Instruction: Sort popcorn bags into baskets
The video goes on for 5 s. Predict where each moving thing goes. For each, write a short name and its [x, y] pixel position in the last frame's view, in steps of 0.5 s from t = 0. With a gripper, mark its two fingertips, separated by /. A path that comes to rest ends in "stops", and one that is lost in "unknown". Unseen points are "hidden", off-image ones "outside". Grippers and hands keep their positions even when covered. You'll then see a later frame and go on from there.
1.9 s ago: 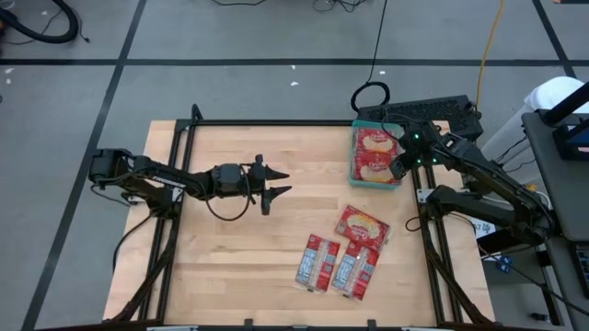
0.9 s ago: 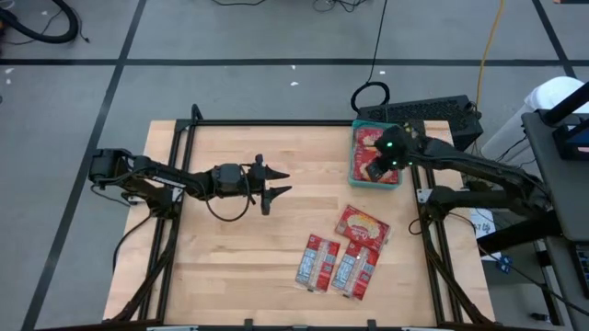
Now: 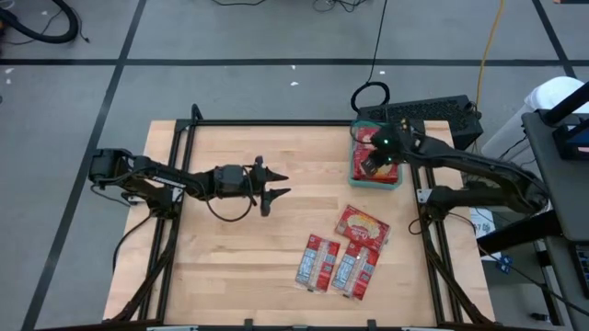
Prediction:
red popcorn bag: [318, 263] [318, 263] [318, 263] [318, 263] [315, 242] [312, 216] [310, 195] [311, 189] [311, 183] [308, 180] [305, 177]
robot's left gripper: [289, 179]/[291, 189] [289, 207]/[287, 224] [298, 235]/[295, 251] [304, 271]/[298, 290] [308, 268]/[307, 274] [310, 231]/[310, 231] [307, 184]/[307, 184] [309, 177]/[309, 177] [307, 166]/[309, 174] [303, 168]/[307, 186] [305, 175]/[306, 180]
robot's right gripper: [368, 156]/[371, 154] [343, 170]/[345, 165] [340, 177]/[341, 173] [339, 180]/[340, 175] [338, 186]/[339, 181] [339, 188]/[340, 183] [336, 198]/[338, 187] [321, 195]/[324, 183] [315, 185]/[315, 184] [308, 180]/[308, 178] [306, 177]/[306, 176]

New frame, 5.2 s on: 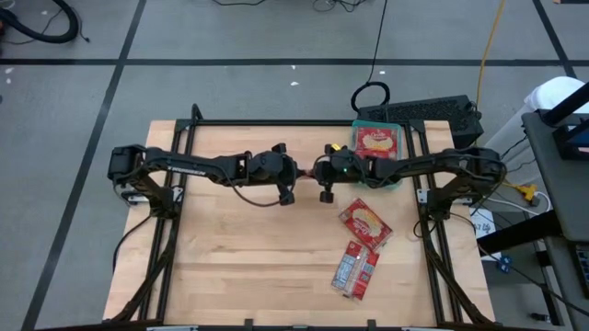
red popcorn bag: [304, 175] [298, 168] [302, 163] [306, 161] [309, 160] [331, 149] [353, 139] [371, 131] stops
robot's left gripper: [304, 173]/[304, 174] [296, 162]/[296, 162] [292, 151]/[292, 151] [291, 151]/[291, 151] [292, 156]/[292, 156] [286, 144]/[291, 154] [282, 147]/[289, 158] [285, 159]/[290, 168] [287, 167]/[291, 176] stops
robot's right gripper: [306, 175]/[307, 174] [316, 174]/[318, 164] [321, 173]/[324, 162] [320, 173]/[322, 162] [317, 166]/[318, 165] [330, 159]/[330, 159] [359, 147]/[359, 147] [390, 139]/[390, 139] [389, 145]/[389, 145] [387, 146]/[391, 143] [391, 136]/[397, 130]

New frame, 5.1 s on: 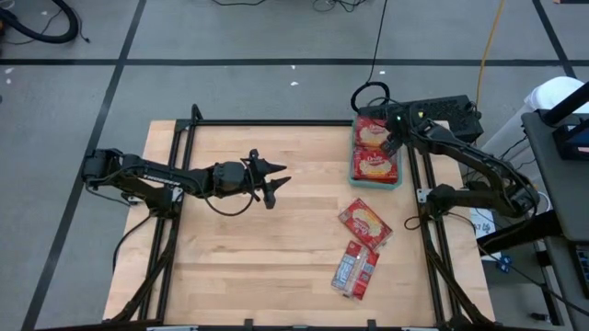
red popcorn bag: [365, 223] [365, 223] [365, 223] [365, 223] [365, 223] [364, 220] [348, 208] [335, 200] [334, 200] [344, 191] [327, 178]
robot's left gripper: [287, 167]/[291, 177] [287, 165]/[291, 175] [298, 176]/[301, 186] [325, 193]/[328, 206] [337, 205]/[343, 219] [342, 217]/[342, 218] [335, 198]/[335, 199] [326, 192]/[326, 192] [325, 191]/[324, 193] [307, 174]/[308, 180] [293, 178]/[294, 183]
robot's right gripper: [392, 134]/[398, 129] [376, 138]/[381, 135] [354, 155]/[356, 151] [356, 189]/[357, 184] [366, 185]/[368, 180] [359, 183]/[361, 177] [354, 186]/[356, 177] [339, 200]/[339, 186] [340, 197]/[340, 196] [354, 189]/[354, 188] [339, 180]/[339, 179]

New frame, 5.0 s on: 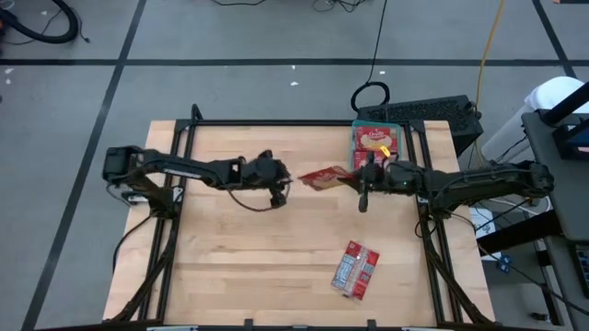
red popcorn bag: [326, 177] [322, 168] [314, 168] [312, 166] [311, 170] [311, 173] [329, 172] [347, 172] [365, 171] [369, 166] [365, 147]
robot's left gripper: [291, 177]/[292, 182] [286, 172]/[287, 181] [296, 161]/[299, 176] [298, 166]/[298, 168] [298, 170]/[298, 172] [299, 171]/[299, 172] [299, 169]/[299, 171] [309, 169]/[309, 172] [309, 162]/[311, 170] [308, 158]/[312, 171] [336, 158]/[340, 172]
robot's right gripper: [338, 179]/[339, 178] [338, 170]/[338, 169] [331, 168]/[331, 167] [325, 170]/[326, 167] [339, 171]/[341, 163] [336, 171]/[336, 171] [339, 176]/[341, 168] [338, 168]/[339, 166] [362, 158]/[362, 158] [370, 147]/[370, 147] [379, 130]/[379, 130]

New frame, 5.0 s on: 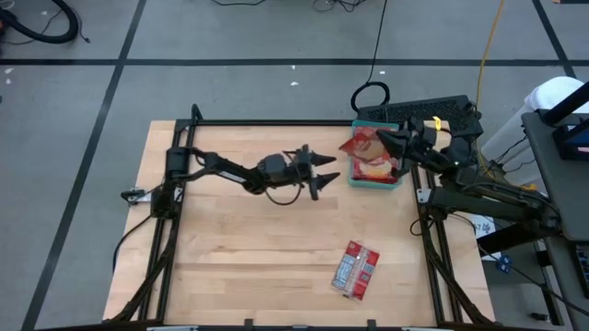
red popcorn bag: [365, 147] [365, 151] [364, 160] [349, 167] [335, 173] [334, 172] [334, 173] [343, 172] [366, 164] [377, 159] [375, 161]
robot's left gripper: [335, 158]/[339, 173] [344, 147]/[347, 159] [345, 162]/[345, 163] [330, 170]/[330, 170] [318, 169]/[318, 170] [317, 169]/[317, 170] [316, 169]/[316, 170] [320, 173]/[320, 175] [321, 164]/[324, 177] [329, 177]/[330, 188] [331, 184]/[331, 195]
robot's right gripper: [378, 131]/[378, 131] [381, 134]/[381, 134] [372, 144]/[372, 144] [362, 166]/[363, 161] [352, 172]/[355, 163] [349, 167]/[349, 165] [348, 174]/[351, 163] [348, 166]/[348, 165] [378, 154]/[378, 154] [387, 153]/[387, 152] [382, 155]/[383, 154]

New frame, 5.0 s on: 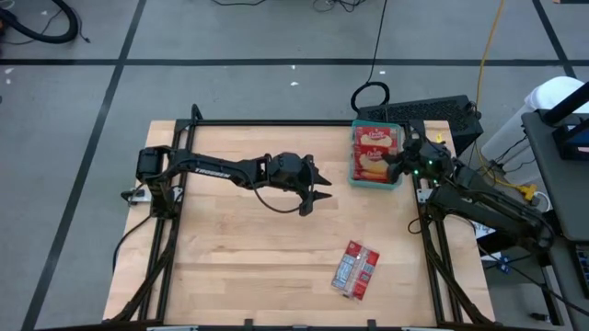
red popcorn bag: [355, 270] [355, 270] [355, 270] [355, 270] [355, 270] [355, 270] [355, 270] [355, 270] [356, 270] [358, 265] [363, 242]
robot's left gripper: [331, 184]/[331, 195] [331, 184]/[331, 195] [330, 182]/[331, 193] [330, 184]/[330, 194] [330, 189]/[331, 199] [330, 192]/[330, 203] [334, 234]/[331, 246] [332, 268]/[326, 289] [340, 280]/[336, 295] [338, 270]/[337, 273] [339, 223]/[339, 223]
robot's right gripper: [382, 155]/[384, 154] [383, 152]/[391, 148] [388, 142]/[397, 136] [382, 151]/[388, 146] [378, 158]/[379, 158] [372, 153]/[372, 153] [361, 180]/[361, 179] [354, 192]/[354, 192] stops

